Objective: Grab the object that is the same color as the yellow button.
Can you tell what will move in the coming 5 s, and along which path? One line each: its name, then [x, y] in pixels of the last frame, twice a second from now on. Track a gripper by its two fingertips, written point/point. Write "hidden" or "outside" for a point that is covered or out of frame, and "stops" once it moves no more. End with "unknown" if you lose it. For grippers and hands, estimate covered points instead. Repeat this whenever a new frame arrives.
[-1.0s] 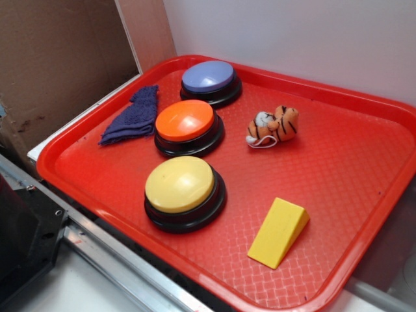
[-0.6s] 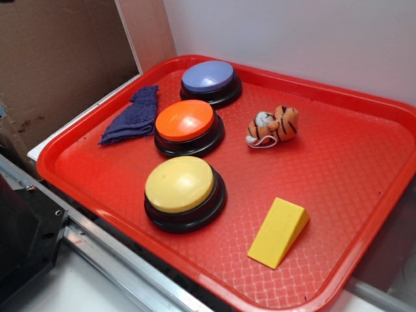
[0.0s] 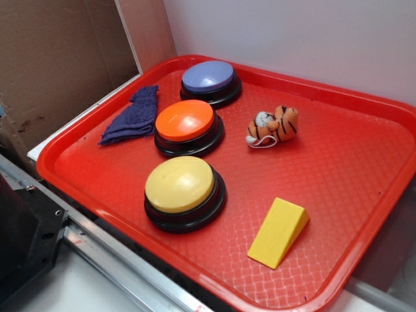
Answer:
robot's right gripper: outside [156, 61]/[182, 92] [227, 130]/[256, 162] [275, 181]/[310, 214] [264, 205]/[307, 241] [263, 204]/[305, 241] [261, 198]/[302, 239] [260, 228]/[301, 268] [292, 221]/[330, 253] [306, 223]/[334, 249] [299, 225]/[328, 251]

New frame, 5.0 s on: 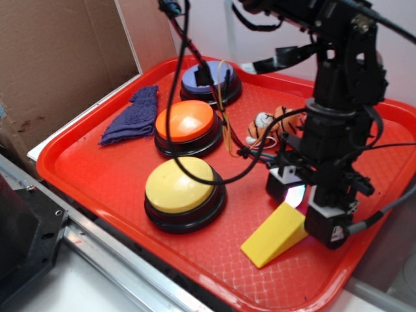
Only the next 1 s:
yellow wedge block: [277, 235] [245, 186] [156, 62]
robot's right gripper: [299, 225]/[328, 251] [270, 175]/[301, 205] [188, 47]/[216, 68]

